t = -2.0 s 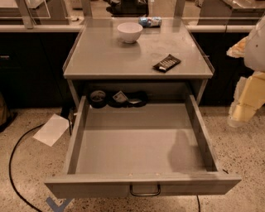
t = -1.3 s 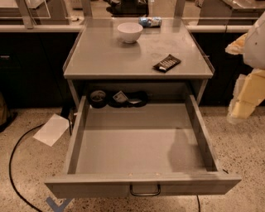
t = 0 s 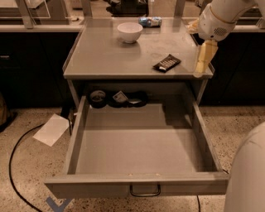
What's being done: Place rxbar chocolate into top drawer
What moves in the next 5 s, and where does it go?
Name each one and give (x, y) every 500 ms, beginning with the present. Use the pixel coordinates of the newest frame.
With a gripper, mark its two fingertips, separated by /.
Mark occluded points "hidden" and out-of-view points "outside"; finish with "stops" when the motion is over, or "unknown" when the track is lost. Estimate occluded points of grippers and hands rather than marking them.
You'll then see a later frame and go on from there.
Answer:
robot gripper: (198, 76)/(187, 30) (190, 74)/(180, 30) (178, 71)/(165, 34) (169, 74)/(159, 36) (167, 74)/(158, 36) (166, 76)/(157, 38) (165, 79)/(157, 43) (164, 80)/(156, 44) (164, 79)/(158, 44) (165, 77)/(162, 43) (164, 77)/(164, 44)

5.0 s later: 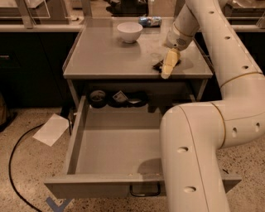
robot gripper: (164, 77)/(164, 44) (163, 81)/(163, 49) (162, 81)/(161, 54) (160, 80)/(160, 59) (159, 77)/(157, 65) (159, 76)/(157, 68) stops

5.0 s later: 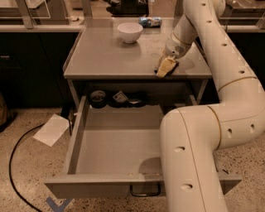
robot gripper: (159, 76)/(157, 68) (159, 76)/(157, 68) (159, 76)/(157, 68) (159, 76)/(157, 68) (159, 76)/(157, 68) (159, 76)/(157, 68) (159, 76)/(157, 68) (159, 76)/(157, 68) (159, 76)/(157, 68) (160, 80)/(159, 62) (161, 83)/(161, 57)

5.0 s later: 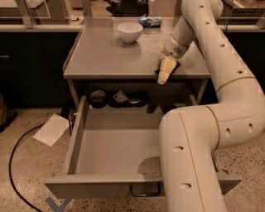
dark rxbar chocolate bar: (168, 68) (168, 68) (168, 68) (168, 68) (169, 67) (170, 66) (170, 65) (170, 65) (171, 63) (171, 62) (167, 66)
robot gripper: (161, 83)/(161, 57) (160, 83)/(161, 56) (160, 81)/(162, 54) (158, 79)/(160, 60) (157, 78)/(158, 65) (157, 77)/(157, 68) (157, 76)/(157, 68) (158, 74)/(158, 67) (161, 67)/(160, 63) (164, 61)/(163, 58) (161, 64)/(160, 60)

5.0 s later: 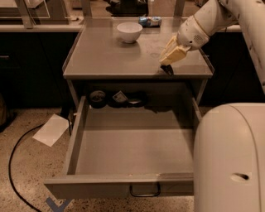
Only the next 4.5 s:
dark rxbar chocolate bar: (167, 66) (163, 72) (160, 81) (155, 93) (150, 106) (148, 128) (149, 141) (150, 141) (149, 143) (148, 146)
robot gripper: (161, 64)/(160, 60) (158, 69)/(156, 66) (155, 77)/(154, 73) (150, 91)/(148, 87) (145, 105)/(143, 101) (142, 127)/(141, 123) (143, 143)/(142, 139) (144, 143)/(142, 139) (144, 146)/(142, 136) (144, 149)/(143, 133)

